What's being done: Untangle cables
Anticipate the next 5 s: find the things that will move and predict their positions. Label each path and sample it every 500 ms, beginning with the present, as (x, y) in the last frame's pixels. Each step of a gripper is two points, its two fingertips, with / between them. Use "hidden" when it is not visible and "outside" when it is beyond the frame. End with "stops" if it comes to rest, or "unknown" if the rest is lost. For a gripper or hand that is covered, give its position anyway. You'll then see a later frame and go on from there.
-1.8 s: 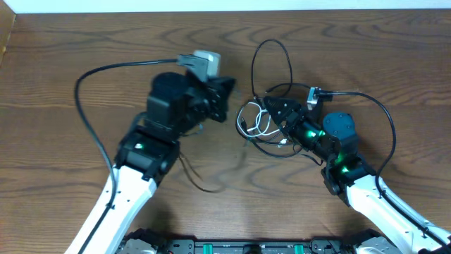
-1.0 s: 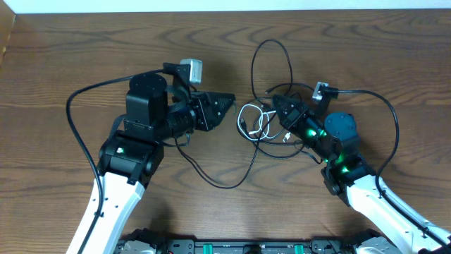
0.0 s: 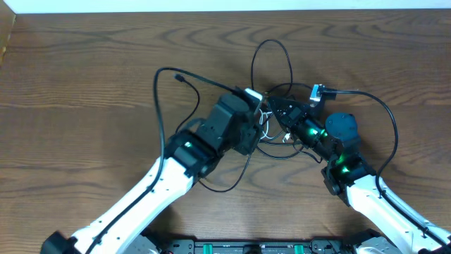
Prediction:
robot's left gripper: (240, 115)/(262, 128) (247, 119)/(267, 132) (253, 122)/(270, 134) (260, 126)/(269, 133) (264, 127)/(265, 128) (235, 113)/(237, 114) (241, 123)/(251, 129) (259, 137)/(277, 150) (264, 132)/(285, 147) (269, 132)/(282, 142) (269, 132)/(282, 142)
robot's right gripper: (269, 100)/(269, 100) (275, 95)/(275, 95) (273, 97)/(273, 97) (267, 103)/(267, 103) (267, 98)/(267, 107) (277, 97)/(284, 112) (278, 104)/(278, 104) (281, 101)/(281, 101) (280, 105)/(280, 105) (278, 107)/(278, 107) (284, 104)/(284, 104)

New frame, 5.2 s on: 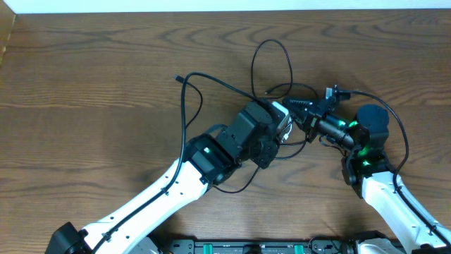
short black cable: (231, 138) (231, 138) (231, 138) (230, 140) (236, 159) (242, 172) (246, 174) (247, 175) (255, 173) (288, 162) (282, 152)
white cable: (266, 124) (266, 124) (266, 124) (267, 124) (265, 125) (266, 126) (267, 126) (267, 126) (271, 125) (285, 123) (285, 116)
robot's left gripper: (274, 135)/(281, 141) (275, 136)/(281, 141) (273, 134)/(278, 138) (265, 122)/(266, 123) (235, 87)/(236, 88) (206, 108)/(240, 117) (191, 120)/(226, 115) stops
robot's right gripper: (284, 101)/(284, 101) (284, 101)/(284, 101) (284, 101)/(284, 101) (286, 96)/(285, 102) (274, 108)/(282, 114) (274, 125)/(293, 135) (294, 145)/(312, 153) (299, 154)/(305, 157) (304, 156)/(304, 156) (351, 122)/(351, 122) (320, 92)/(320, 92)

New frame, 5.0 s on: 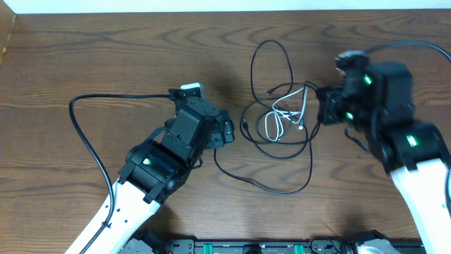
short black cable: (282, 152) (276, 118) (317, 90) (367, 75) (380, 78) hidden hidden hidden hidden hidden hidden
robot's left gripper: (194, 121)/(229, 116) (194, 121)/(229, 116) (193, 121)/(229, 116) (194, 121)/(229, 116) (194, 119)/(229, 114) (194, 119)/(229, 114) (194, 119)/(229, 114) (194, 119)/(229, 114) (194, 117)/(230, 112) (191, 117)/(224, 106) (188, 117)/(219, 103)
robot's right gripper: (317, 90)/(317, 90) (297, 51)/(297, 51) outside outside outside outside outside outside outside (330, 72)/(352, 75) (281, 112)/(298, 112)

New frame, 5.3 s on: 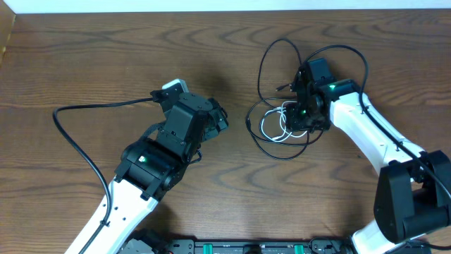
long black cable: (286, 108) (286, 108) (282, 108) (279, 100) (281, 99) (283, 105) stops
white cable: (287, 121) (284, 119) (269, 99) (266, 52) (270, 50) (257, 74) (253, 79) (255, 79) stops
robot's left gripper: (187, 119)/(219, 105) (187, 119)/(219, 105) (187, 119)/(219, 105) (187, 120)/(219, 105) (186, 120)/(219, 105) (186, 119)/(218, 105) (188, 120)/(220, 106) (201, 106)/(231, 90) (244, 93)/(262, 71) (257, 81)/(262, 54) (257, 89)/(258, 69)
robot's right gripper: (287, 124)/(298, 124) (287, 120)/(287, 120) (278, 90)/(278, 90) (276, 47)/(276, 47) (273, 34)/(273, 34) (262, 69)/(286, 73) (256, 92)/(278, 91) (262, 79)/(282, 87) (326, 63)/(346, 74) (326, 74)/(346, 83) (327, 77)/(349, 86)

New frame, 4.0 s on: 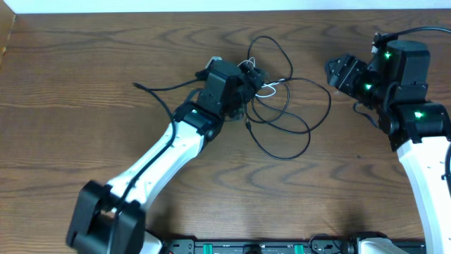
long black cable: (283, 104) (283, 104) (283, 104) (283, 104) (283, 104) (283, 104) (283, 103) (276, 108) (264, 120) (259, 124) (259, 124)
white cable: (257, 80) (257, 80) (257, 80) (257, 79) (258, 79) (258, 79) (262, 72) (259, 84) (239, 125) (221, 148) (221, 148)
robot's left gripper: (246, 92)/(263, 69) (258, 81)/(262, 54) (256, 89)/(257, 69) (255, 85)/(256, 71) (255, 78)/(255, 73) (259, 79)/(259, 75) (268, 59)/(269, 58) (267, 29)/(268, 28) (263, 63)/(264, 63) (206, 124)/(223, 117) (214, 129)/(227, 107)
robot's right gripper: (327, 64)/(347, 75) (326, 74)/(346, 83) (327, 77)/(349, 86) (327, 77)/(349, 87) (328, 78)/(350, 88) (328, 79)/(350, 88) (327, 92)/(349, 101) (304, 102)/(327, 109) (290, 96)/(311, 104) (290, 109)/(315, 115) (294, 108)/(321, 114)

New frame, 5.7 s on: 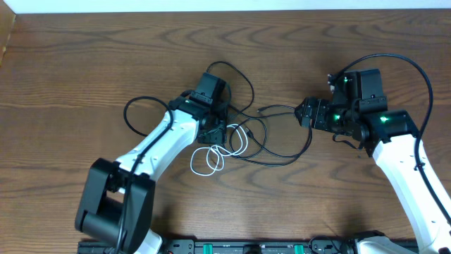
long black cable: (259, 124) (259, 124) (259, 124) (257, 122) (254, 116) stops
white cable: (221, 148) (221, 149) (220, 147) (218, 136) (219, 112) (219, 114) (219, 114) (220, 114) (220, 118) (220, 122) (220, 123)
robot's left gripper: (223, 136)/(225, 120) (219, 132)/(219, 121) (226, 127)/(226, 126) (224, 99)/(225, 98) (222, 71)/(222, 70) (222, 73)/(222, 72) (222, 73)/(222, 72) (224, 74)/(225, 73) (225, 75)/(226, 73) (230, 77)/(230, 75) (225, 85)/(233, 73)
robot's right gripper: (296, 111)/(323, 117) (298, 112)/(325, 118) (298, 114)/(326, 121) (298, 118)/(326, 125) (292, 119)/(321, 127) (290, 123)/(321, 131) (290, 123)/(321, 131) (287, 121)/(315, 134) (264, 121)/(280, 126) (241, 119)/(260, 114) (240, 122)/(268, 117)

